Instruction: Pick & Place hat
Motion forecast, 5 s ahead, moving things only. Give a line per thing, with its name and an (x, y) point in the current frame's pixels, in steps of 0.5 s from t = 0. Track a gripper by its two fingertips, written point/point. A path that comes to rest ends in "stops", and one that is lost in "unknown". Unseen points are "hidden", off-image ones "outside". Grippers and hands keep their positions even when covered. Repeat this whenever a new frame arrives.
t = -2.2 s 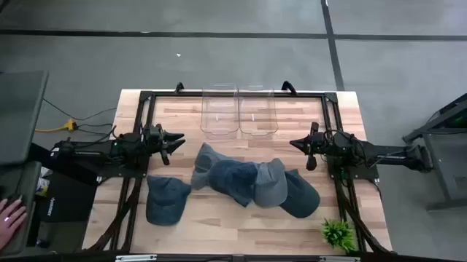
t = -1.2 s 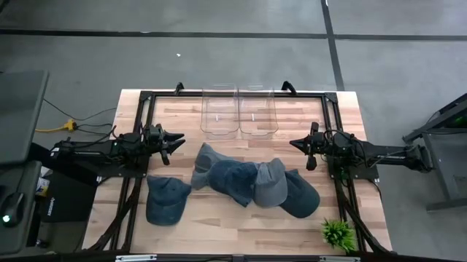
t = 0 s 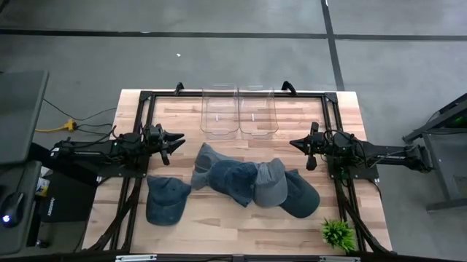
robot's left gripper: (184, 137)/(185, 141) (184, 137)/(185, 141) (184, 137)/(185, 141) (185, 142)/(186, 146) (177, 135)/(178, 139) (169, 143)/(173, 148) (157, 171)/(165, 176) (153, 177)/(163, 182) (147, 177)/(162, 185) (149, 183)/(164, 191) (150, 186)/(159, 191)

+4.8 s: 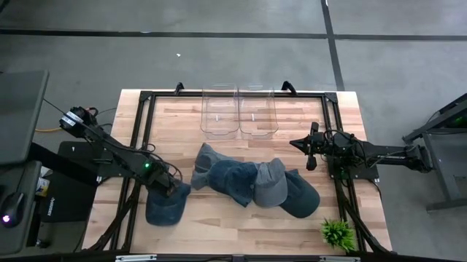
dark blue cap: (166, 200) (163, 201) (164, 202) (165, 202) (168, 194) (179, 179) (192, 152) (194, 134) (193, 117) (204, 110) (222, 109)
robot's left gripper: (149, 185)/(162, 192) (154, 188)/(155, 189) (156, 190)/(157, 190) (161, 185)/(161, 185) (163, 182)/(163, 182) (173, 169)/(173, 169) (182, 143)/(182, 143) (179, 120)/(179, 120) (179, 107)/(179, 107) (193, 103)/(193, 103) (210, 99)/(210, 99)

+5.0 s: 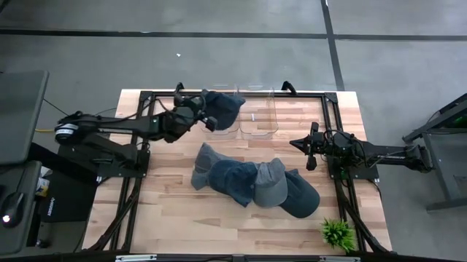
robot's left gripper: (210, 99)/(210, 99) (213, 92)/(213, 92) (215, 99)/(215, 99) (214, 104)/(214, 104) (215, 109)/(216, 109) (211, 108)/(218, 110) (207, 103)/(220, 109) (208, 98)/(220, 106) (220, 122)/(227, 135) (226, 149)/(225, 166) (216, 157)/(220, 172)

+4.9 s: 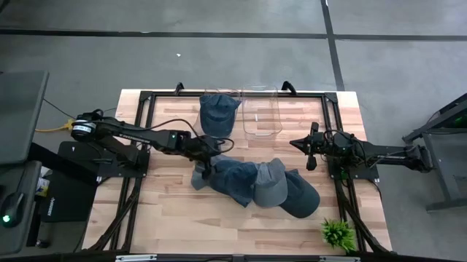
dark blue cap: (235, 180) (235, 180) (235, 180) (235, 180) (235, 181) (236, 182) (237, 183) (232, 171) (227, 157) stops
robot's left gripper: (219, 155)/(222, 170) (208, 165)/(217, 174) (206, 166)/(217, 173) (206, 168)/(217, 173) (210, 169)/(220, 174) (215, 173)/(223, 177) (217, 176)/(219, 177) (217, 174)/(217, 174) (213, 148)/(213, 148) (213, 146)/(213, 146) (213, 150)/(213, 150)

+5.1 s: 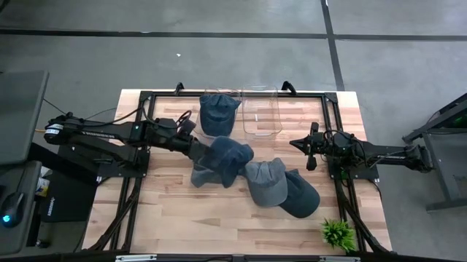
dark blue cap: (229, 159) (234, 156) (237, 148) (237, 145) (237, 144) (238, 146) (240, 148) (245, 147) (258, 142) (258, 167) (247, 177)
robot's left gripper: (213, 151)/(213, 151) (215, 148)/(215, 148) (217, 142)/(217, 142) (217, 137)/(217, 137) (217, 138)/(217, 138) (217, 140)/(217, 140) (217, 141)/(217, 141) (212, 135)/(214, 143) (211, 139)/(213, 149) (214, 151)/(213, 162) (216, 159)/(214, 171)
robot's right gripper: (289, 143)/(289, 143) (288, 140)/(288, 140) (280, 143)/(280, 139) (257, 147)/(258, 137) (239, 152)/(240, 140) (241, 149)/(241, 146) (245, 150)/(245, 150) (247, 156)/(247, 156) (256, 149)/(256, 149) (255, 175)/(255, 175) (248, 184)/(248, 184)

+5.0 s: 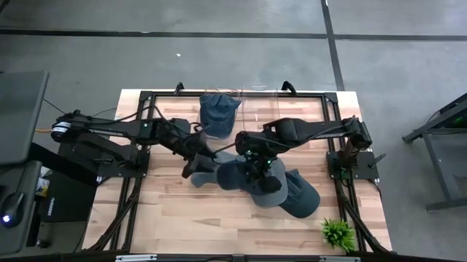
dark blue cap: (247, 177) (247, 179) (244, 179) (241, 178) (238, 177) (233, 172) (232, 172) (236, 170) (231, 126) (220, 92) (217, 98)
robot's left gripper: (216, 159)/(214, 171) (225, 161)/(223, 174) (228, 166)/(223, 179) (231, 173)/(225, 184) (230, 176)/(225, 184) (227, 181)/(227, 181) (226, 181)/(226, 181) (229, 177)/(229, 177) (227, 135)/(227, 135) (215, 103)/(215, 103) (214, 107)/(214, 107)
robot's right gripper: (248, 184)/(248, 184) (249, 188)/(249, 188) (247, 188)/(247, 188) (244, 186)/(244, 186) (240, 184)/(240, 184) (238, 182)/(238, 182) (238, 182)/(237, 178) (256, 173)/(254, 160) (267, 152)/(268, 138) (262, 153)/(265, 140) (252, 148)/(255, 135)

